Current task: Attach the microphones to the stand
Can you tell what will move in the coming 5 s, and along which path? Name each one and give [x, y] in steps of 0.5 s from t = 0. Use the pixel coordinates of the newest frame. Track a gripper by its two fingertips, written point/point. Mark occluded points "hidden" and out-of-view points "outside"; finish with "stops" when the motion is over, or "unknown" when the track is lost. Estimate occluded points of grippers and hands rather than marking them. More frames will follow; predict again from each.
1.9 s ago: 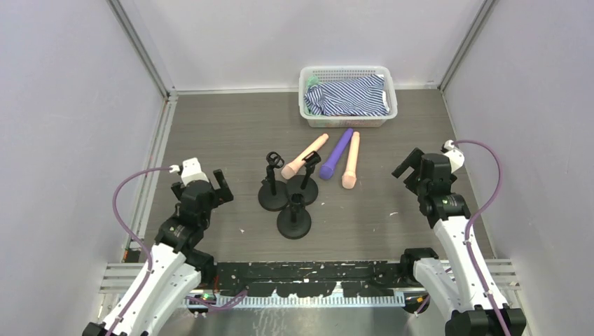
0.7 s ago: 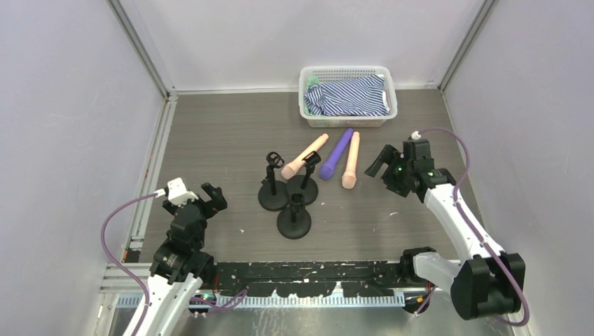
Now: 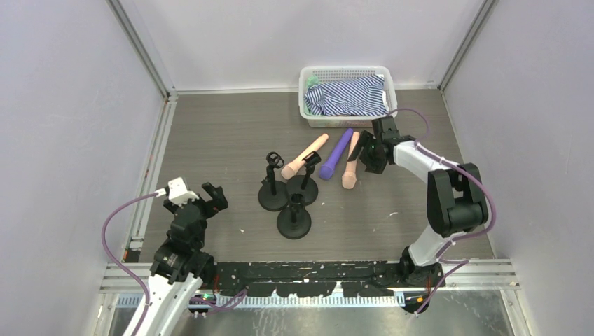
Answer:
peach microphone: [352, 161] [352, 161] [359, 161] [369, 147] [368, 144] [364, 147] [333, 154] [298, 164] [293, 162] [283, 162] [263, 157]
robot's left gripper: [194, 197]/[220, 187] [194, 197]/[220, 187] [188, 193]/[215, 182] [196, 179]/[225, 169] [209, 166]/[238, 162] [217, 162]/[245, 161] [221, 150]/[249, 153] [228, 147]/[253, 154] [240, 147]/[261, 155] [248, 155]/[265, 165] [251, 160]/[264, 168]
robot's right gripper: [350, 160]/[367, 169] [346, 161]/[361, 167] [353, 166]/[363, 169] [365, 143]/[374, 146] [361, 147]/[370, 148] [356, 149]/[364, 150] [331, 155]/[341, 149] [306, 172]/[311, 160] [301, 164]/[302, 152] [280, 163]/[280, 151] [262, 157]/[261, 147]

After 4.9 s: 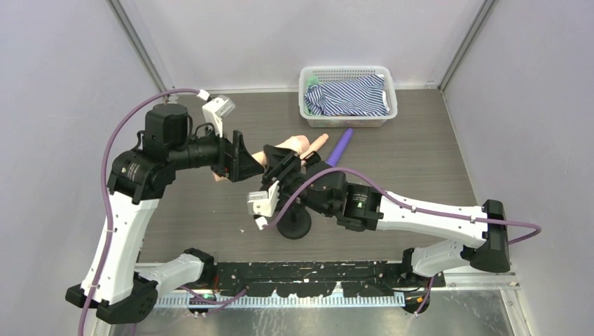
peach microphone: [264, 157] [260, 158] [256, 154] [257, 146] [262, 144] [266, 146] [267, 149] [279, 148] [327, 144] [361, 157] [383, 169]
robot's left gripper: [249, 159]/[265, 169] [253, 160]/[260, 164] [252, 157]/[258, 161] [249, 148]/[257, 151] [252, 145]/[259, 148] [258, 149]/[264, 154] [259, 152]/[265, 156] [257, 153]/[266, 160] [242, 164]/[261, 175] [241, 179]/[260, 184] [242, 191]/[259, 197]
robot's right gripper: [265, 158]/[264, 147] [260, 157]/[259, 146] [273, 161]/[275, 138] [306, 160]/[330, 138] [289, 152]/[304, 153] [282, 126]/[290, 138] [267, 128]/[272, 136] [268, 131]/[273, 136] [328, 126]/[334, 129] [373, 142]/[382, 144] [376, 156]/[386, 157]

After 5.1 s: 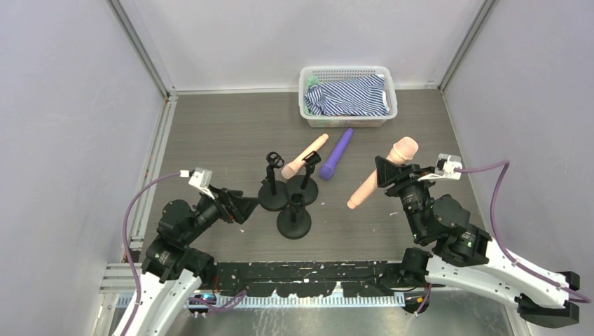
peach microphone: [385, 171] [382, 174] [372, 179] [369, 180] [368, 181] [366, 182] [367, 184] [376, 185] [401, 183] [418, 182] [416, 184]
black microphone stand: [294, 218] [294, 218] [294, 218] [294, 218] [294, 218] [294, 216] [296, 213] [306, 217] [327, 210] [341, 205] [341, 205]
robot's left gripper: [243, 192]/[259, 197] [268, 204]/[283, 215] [288, 205]/[303, 222] [292, 197]/[304, 209] [290, 191]/[302, 205] [294, 188]/[303, 199] [305, 194]/[308, 199] [317, 199]/[320, 204] [337, 177]/[342, 180] [334, 181]/[353, 192] [334, 175]/[354, 190]
robot's right gripper: [377, 157]/[387, 159] [375, 161]/[385, 162] [364, 166]/[374, 166] [359, 168]/[369, 166] [357, 169]/[367, 167] [354, 171]/[364, 168] [356, 172]/[366, 169] [359, 176]/[368, 172] [403, 166]/[413, 164] [406, 170]/[417, 168] [408, 171]/[418, 169]

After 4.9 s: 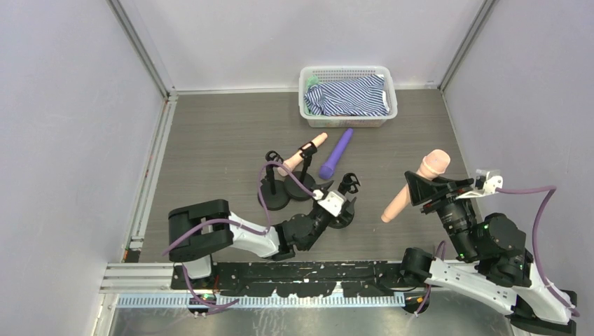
peach microphone: [418, 184] [412, 183] [392, 176] [378, 163] [363, 151] [350, 145] [347, 148] [350, 153] [354, 154] stops
robot's left gripper: [334, 180]/[355, 195] [341, 173]/[356, 187] [349, 178]/[357, 188] [356, 181]/[361, 187] [359, 182]/[363, 188] stops
robot's right gripper: [406, 171]/[417, 169] [398, 172]/[409, 168] [379, 166]/[392, 162] [366, 151]/[380, 146] [352, 140]/[365, 134] [333, 136]/[345, 128] [333, 144]/[344, 136] [338, 148]/[349, 140] [343, 153]/[354, 144] [345, 155]/[356, 147] [346, 158]/[357, 150]

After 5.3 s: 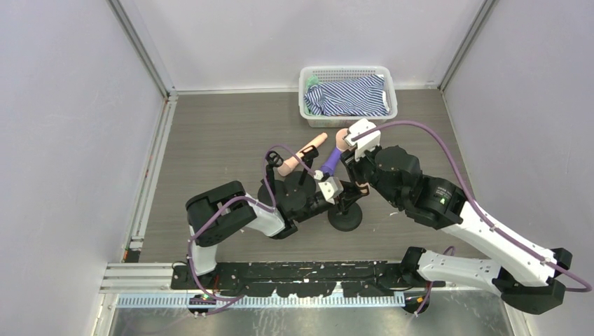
peach microphone: [353, 158] [347, 158] [338, 158] [339, 160] [339, 163] [340, 165] [342, 166] [343, 167] [341, 165] stops
black microphone stand: [346, 209] [346, 209] [344, 209] [344, 209] [344, 209] [343, 209] [343, 209] [342, 208] [338, 202] [331, 194] [332, 195]
robot's left gripper: [361, 184]/[364, 190] [360, 184]/[363, 190] [360, 184]/[363, 190] [359, 183]/[363, 189] [357, 182]/[361, 188] [356, 181]/[360, 187] [353, 180]/[357, 185] [352, 180]/[356, 185] [350, 179]/[355, 184] [337, 164]/[342, 168] [337, 167]/[352, 182]
robot's right gripper: [343, 159]/[354, 151] [338, 160]/[349, 151] [329, 162]/[339, 153] [331, 164]/[341, 155] [335, 168]/[345, 159] [340, 175]/[349, 165] [342, 178]/[350, 169] [344, 181]/[353, 172] [343, 184]/[357, 171] [350, 198]/[367, 179] [363, 181]/[386, 167]

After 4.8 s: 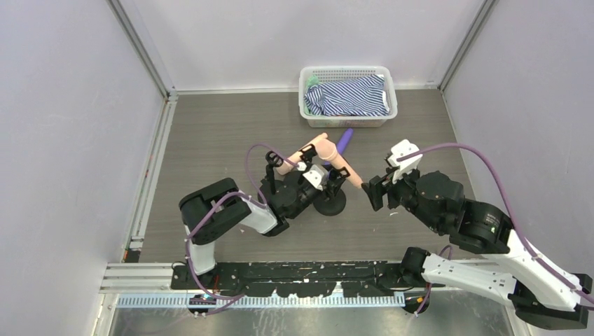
peach microphone: [339, 162] [342, 164] [339, 160] [338, 162] [338, 162] [338, 162] [339, 160] [356, 158] [388, 149] [418, 136] [435, 112]
black microphone stand: [331, 195] [333, 194] [330, 193] [330, 195] [330, 195] [330, 195] [331, 193] [340, 191] [367, 185] [389, 174] [405, 151]
robot's left gripper: [336, 165]/[347, 175] [339, 169]/[357, 191] [315, 189]/[333, 212] [280, 197]/[303, 212] [268, 209]/[292, 223] [261, 211]/[284, 226] stops
robot's right gripper: [362, 184]/[384, 169] [366, 175]/[390, 165] [364, 177]/[387, 172] [351, 188]/[371, 184] [334, 198]/[352, 194] [326, 190]/[342, 188] [322, 180]/[335, 178] [337, 179]/[343, 177] [370, 168]/[377, 169] [397, 158]/[404, 161] [414, 133]/[420, 136]

